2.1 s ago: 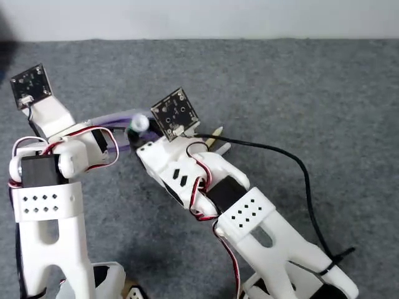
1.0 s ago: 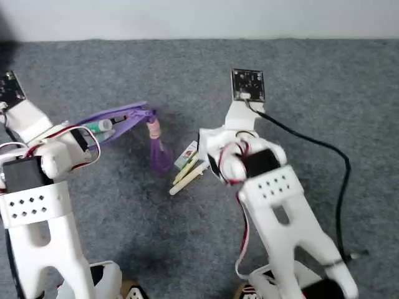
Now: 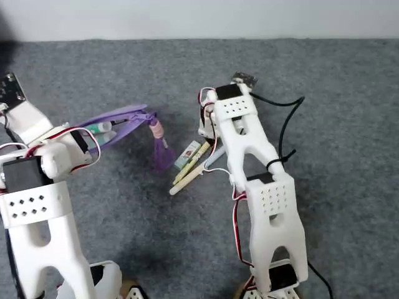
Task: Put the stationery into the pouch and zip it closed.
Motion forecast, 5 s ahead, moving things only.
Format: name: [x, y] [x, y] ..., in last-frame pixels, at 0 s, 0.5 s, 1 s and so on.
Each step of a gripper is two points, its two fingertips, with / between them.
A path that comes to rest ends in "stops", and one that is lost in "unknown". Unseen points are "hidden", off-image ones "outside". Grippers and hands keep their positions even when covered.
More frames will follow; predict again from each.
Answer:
purple mesh zipper pouch: [107, 130] [107, 130] [108, 130] [109, 128] [111, 126] [111, 125] [111, 125] stops
cream pen with translucent cap: [199, 169] [203, 166] [198, 157] [164, 121] [129, 85] hidden hidden hidden hidden hidden hidden
left gripper: [74, 142]/[79, 140] [74, 142]/[79, 140] [75, 141]/[80, 139] [77, 137]/[82, 135] [79, 133]/[84, 131] stops
right gripper: [209, 143]/[227, 149] [210, 135]/[223, 139] [203, 122]/[213, 123] [162, 83]/[176, 81] [122, 45]/[140, 39] [110, 48]/[132, 40] [104, 62]/[132, 52] [132, 55]/[162, 48] [212, 107]/[232, 113] [209, 128]/[226, 135] [210, 134]/[222, 138]

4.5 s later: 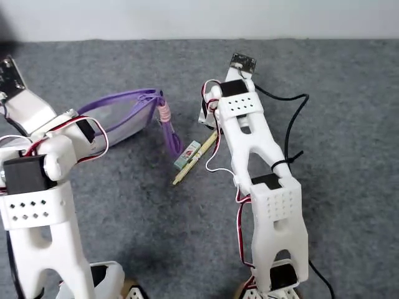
yellow pen: [198, 156] [201, 159] [201, 163] [196, 168] [202, 191] [182, 190] [150, 136] [101, 81] [99, 97] [103, 138] [103, 138]
left gripper: [80, 130]/[85, 128] [80, 131]/[85, 129] [80, 131]/[85, 130] [80, 131]/[85, 130] [80, 131]/[85, 130] [82, 135]/[87, 134] [83, 138]/[88, 137] stops
right gripper: [209, 128]/[226, 135] [210, 134]/[222, 138] [207, 136]/[216, 139] [196, 133]/[206, 134] [199, 150]/[209, 150] [178, 150]/[190, 147] [148, 104]/[162, 98] [92, 77]/[106, 65] [88, 90]/[99, 80] [110, 121]/[127, 105] [152, 99]/[175, 94]

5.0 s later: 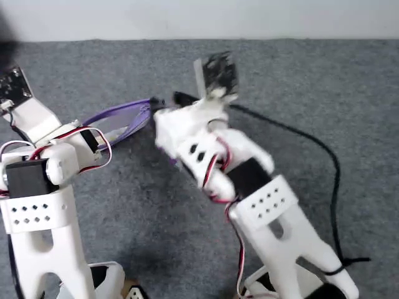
pale green eraser: [188, 154] [188, 154] [188, 154] [188, 154] [191, 156] [201, 164] [204, 165] [210, 168] [212, 153] [194, 164] [158, 97]
right gripper: [152, 99]/[175, 94] [167, 117]/[189, 115] [183, 135]/[202, 137] [185, 144]/[202, 145] [185, 152]/[200, 152] [194, 161]/[208, 161] [198, 161]/[211, 161] [203, 162]/[216, 162] [205, 146]/[219, 146] [184, 149]/[199, 147] [145, 95]/[166, 91]

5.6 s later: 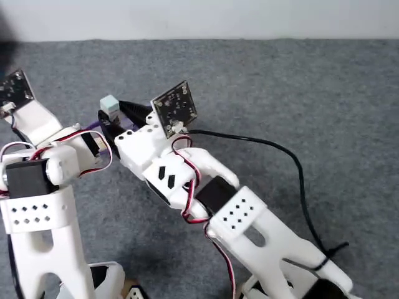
purple mesh zipper pouch: [115, 133] [116, 135] [117, 133] [117, 133] [117, 133] [118, 133] [124, 147] [127, 150] [124, 145] [125, 148] [132, 146]
pale green eraser: [111, 109] [112, 123] [112, 141] [112, 141] [112, 141] [112, 141] [119, 154] [119, 160] [112, 156] [120, 153] [133, 148]
left gripper: [85, 143]/[90, 141] [86, 143]/[91, 141] [85, 143]/[90, 141] [85, 143]/[90, 141] [85, 143]/[90, 141] [85, 144]/[90, 142] [85, 150]/[106, 141] [78, 157]/[128, 137] [76, 168]/[130, 150] [81, 177]/[121, 165] [88, 169]/[116, 163]
right gripper: [100, 112]/[119, 102] [97, 124]/[118, 108] [140, 128]/[166, 110] [157, 130]/[178, 122] [156, 125]/[172, 120] [165, 124]/[181, 117] [170, 132]/[184, 122] [166, 130]/[180, 120] [163, 128]/[177, 117] [164, 135]/[178, 124] [174, 153]/[189, 143]

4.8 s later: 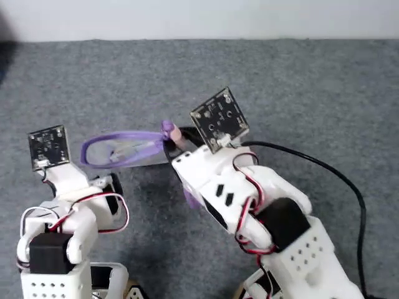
purple mesh zipper pouch: [126, 150] [148, 133] [224, 142] [225, 152] [225, 150] [224, 140] [224, 130] [215, 116] [209, 106] [213, 104] [229, 111]
yellow pen: hidden hidden hidden [221, 147] hidden hidden hidden hidden hidden hidden [224, 121]
pale green eraser: [125, 151] hidden [215, 140] [214, 144] hidden hidden hidden hidden hidden hidden [218, 134]
left gripper: [84, 182]/[115, 174] [108, 137]/[129, 132] [171, 121]/[190, 116] [149, 136]/[170, 133] [149, 140]/[172, 143] [164, 136]/[188, 148] [178, 133]/[204, 153] [183, 132]/[200, 144] [183, 131]/[191, 133] [184, 127]/[191, 129] [178, 131]/[183, 133]
right gripper: [165, 140]/[180, 128] [187, 171]/[202, 163] [204, 199]/[219, 191] [218, 190]/[234, 183] [223, 180]/[240, 174] [221, 170]/[238, 164] [219, 161]/[236, 154] [222, 152]/[238, 145] [234, 129]/[250, 124] [252, 91]/[269, 87] [276, 71]/[293, 69]

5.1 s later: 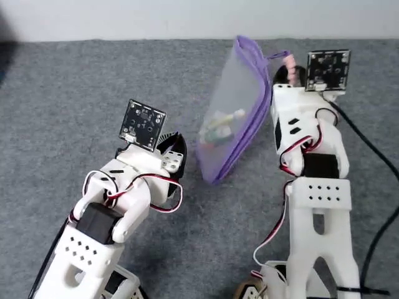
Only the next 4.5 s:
purple mesh zipper pouch: [233, 112] [223, 117] [215, 114] [206, 115] [206, 117] [213, 126] [208, 123] [205, 122] [203, 122] [197, 127]
left gripper: [176, 132]/[181, 135] [201, 137]/[237, 157] [212, 130]/[244, 155] [196, 120]/[214, 126] [191, 118]/[206, 120] [205, 120]/[241, 138] [198, 117]/[230, 128] [192, 118]/[216, 122] [187, 119]/[205, 119] [177, 124]/[195, 124]
right gripper: [281, 67]/[298, 66] [248, 82]/[264, 80] [230, 87]/[246, 83] [229, 88]/[244, 83] [239, 78]/[254, 75] [234, 90]/[250, 86] [238, 92]/[253, 88] [238, 92]/[254, 88] [244, 75]/[258, 72] [273, 48]/[286, 46]

